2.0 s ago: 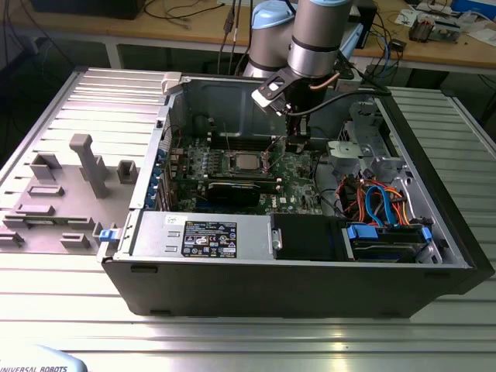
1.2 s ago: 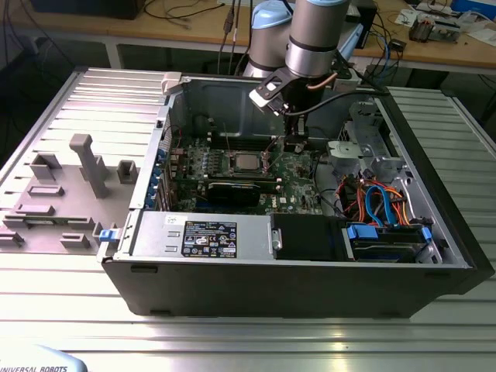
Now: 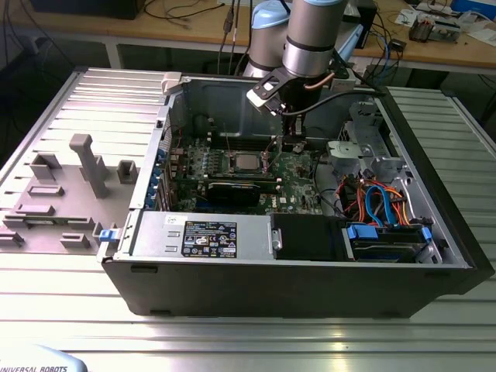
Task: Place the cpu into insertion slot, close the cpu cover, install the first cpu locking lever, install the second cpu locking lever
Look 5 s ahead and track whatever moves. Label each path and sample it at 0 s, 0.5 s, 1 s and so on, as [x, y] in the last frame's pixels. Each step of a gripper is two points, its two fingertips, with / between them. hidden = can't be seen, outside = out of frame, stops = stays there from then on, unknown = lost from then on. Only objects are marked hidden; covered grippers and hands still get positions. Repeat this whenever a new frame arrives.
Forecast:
metal CPU socket cover: [272, 153] [271, 153] [270, 153] [269, 153] [267, 153] [266, 153] [264, 153] [261, 153] [255, 156] [251, 158] [250, 160]
gripper: [286, 150]/[286, 150] [284, 150]/[284, 150] [282, 150]/[282, 150] [282, 150]/[282, 150] [281, 150]/[281, 150] [277, 150]/[277, 150] [273, 150]/[273, 149] [269, 150]/[269, 150] [266, 151]/[266, 151] [258, 155]/[258, 154] [255, 156]/[255, 156]

